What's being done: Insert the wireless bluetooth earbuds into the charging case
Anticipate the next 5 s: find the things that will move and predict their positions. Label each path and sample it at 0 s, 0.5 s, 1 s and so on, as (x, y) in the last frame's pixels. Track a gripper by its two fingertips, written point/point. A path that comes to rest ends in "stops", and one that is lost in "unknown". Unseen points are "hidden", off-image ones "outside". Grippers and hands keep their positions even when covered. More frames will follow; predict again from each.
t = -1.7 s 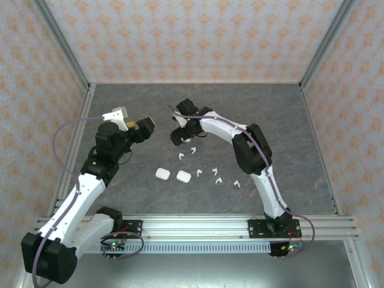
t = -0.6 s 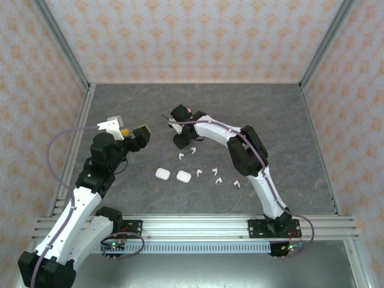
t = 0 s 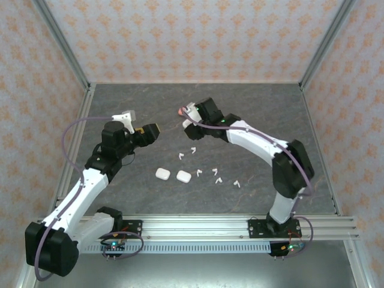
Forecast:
white charging case: (188, 124) (186, 126) (178, 126) (178, 127) hidden hidden hidden (176, 127) (177, 127) (175, 124) (166, 116)
robot's left gripper: (143, 130)/(156, 126) (157, 125)/(167, 124) (162, 126)/(170, 125) (168, 127)/(175, 125) (177, 128)/(181, 127) (176, 129)/(180, 129) (175, 130)/(179, 129) (174, 130)/(179, 130) (175, 129)/(178, 129) (173, 125)/(175, 126) (164, 118)/(167, 120)
robot's right gripper: (188, 131)/(194, 126) (187, 132)/(191, 125) (179, 132)/(182, 124) (177, 133)/(180, 125) (177, 134)/(180, 125) (176, 135)/(179, 126) (175, 135)/(178, 127) (176, 134)/(179, 125) (177, 136)/(182, 124) (184, 123)/(192, 111) (177, 115)/(184, 105)

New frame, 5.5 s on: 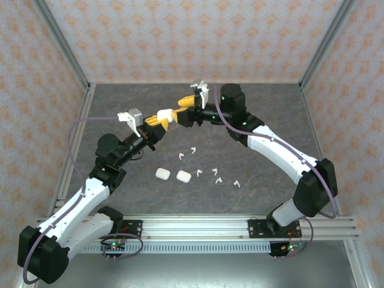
white charging case: (166, 116) (167, 116) (168, 121) stops
white earbud: (181, 156) (181, 156) (181, 156) (181, 156) (181, 156) (181, 156) (181, 157) (182, 157) (182, 158) hidden (180, 110)
robot's left gripper: (164, 118)/(167, 119) (167, 119)/(169, 121) (166, 125)/(168, 127) stops
robot's right gripper: (172, 113)/(179, 103) (172, 106)/(179, 98) (195, 104)/(206, 98) (196, 149)/(206, 147) (183, 153)/(189, 150) (174, 152)/(179, 149) (175, 155)/(180, 152) (179, 156)/(183, 154) (183, 155)/(186, 154) (188, 117)/(192, 116) (183, 106)/(186, 104)

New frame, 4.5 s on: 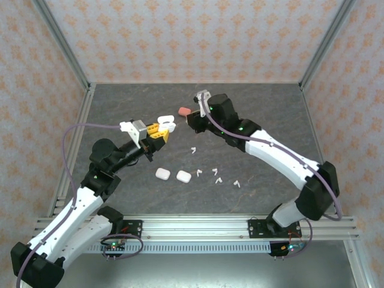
white earbud: hidden (180, 110) (172, 117) (167, 123) hidden (167, 125) stops
robot's right gripper: (189, 116)/(192, 115) (182, 107)/(185, 105) (174, 113)/(176, 111) (167, 120)/(170, 117) (165, 124)/(168, 120) (171, 109)/(178, 103) (193, 103)/(202, 103) (191, 135)/(204, 134) (188, 149)/(201, 146) (195, 151)/(203, 148) (194, 149)/(202, 146)

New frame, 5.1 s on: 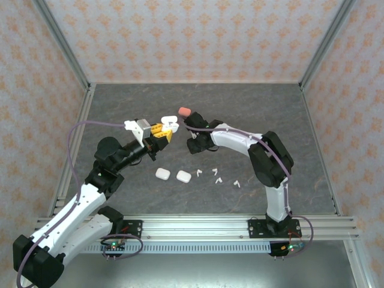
white charging case: (170, 124) (170, 124) (169, 124) (169, 124) (169, 123) (169, 119) (170, 117) stops
white earbud: (167, 126) (167, 126) (166, 126) (166, 126) (166, 125) (166, 121) (166, 119) stops
robot's left gripper: (168, 127)/(171, 130) (168, 128)/(170, 130) (167, 128)/(170, 130) (167, 128)/(170, 130) (167, 127)/(169, 129) (167, 123)/(170, 125) (168, 120)/(171, 123) stops
robot's right gripper: (193, 148)/(202, 145) (187, 147)/(194, 142) (189, 150)/(195, 146) (191, 149)/(194, 146) (196, 137)/(200, 136) (195, 98)/(199, 98) (180, 99)/(183, 98) (175, 103)/(177, 103) (173, 106)/(175, 106) (173, 109)/(175, 109) (172, 110)/(176, 110)

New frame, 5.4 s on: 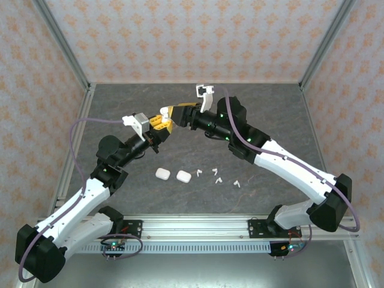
white charging case: (169, 116) (170, 116) (172, 116) (174, 117) (176, 117) (178, 115) (179, 117) (180, 123) (181, 128) stops
robot's left gripper: (168, 118)/(171, 120) (169, 119)/(172, 121) (173, 119)/(176, 122) (173, 117)/(176, 120) (175, 118)/(178, 121) (175, 117)/(178, 119) (176, 113)/(179, 114) (174, 122)/(177, 121) (181, 129)/(183, 129) (177, 130)/(185, 128) (160, 118)/(173, 117)
robot's right gripper: (170, 108)/(179, 106) (174, 111)/(182, 106) (169, 121)/(174, 116) (173, 116)/(179, 108) (179, 111)/(187, 102) (203, 97)/(220, 94) (222, 108)/(244, 109) (221, 112)/(243, 113) (219, 116)/(240, 116) (217, 113)/(239, 114) (222, 118)/(243, 119)

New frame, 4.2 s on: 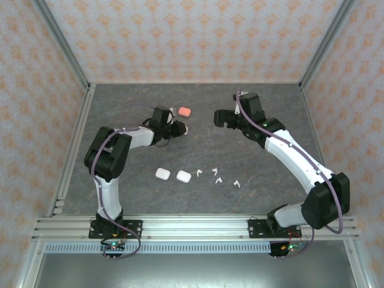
white charging case: (184, 176) (184, 176) (184, 176) (184, 176) hidden (184, 176) (182, 176) (183, 155) hidden hidden hidden
robot's left gripper: (181, 130)/(185, 129) (173, 129)/(183, 127) (151, 118)/(166, 116) (132, 123)/(151, 119) (132, 124)/(151, 119) (132, 124)/(151, 119) (132, 125)/(151, 119) (137, 124)/(156, 121) (156, 121)/(169, 124) (173, 129)/(181, 133) (183, 131)/(186, 133)
robot's right gripper: (219, 116)/(240, 116) (217, 113)/(238, 114) (219, 121)/(239, 121) (189, 170)/(205, 155) (181, 181)/(190, 165) (185, 185)/(192, 170) (186, 184)/(190, 175) (187, 162)/(191, 154) (189, 140)/(193, 131) (186, 139)/(190, 129) (185, 138)/(189, 128)

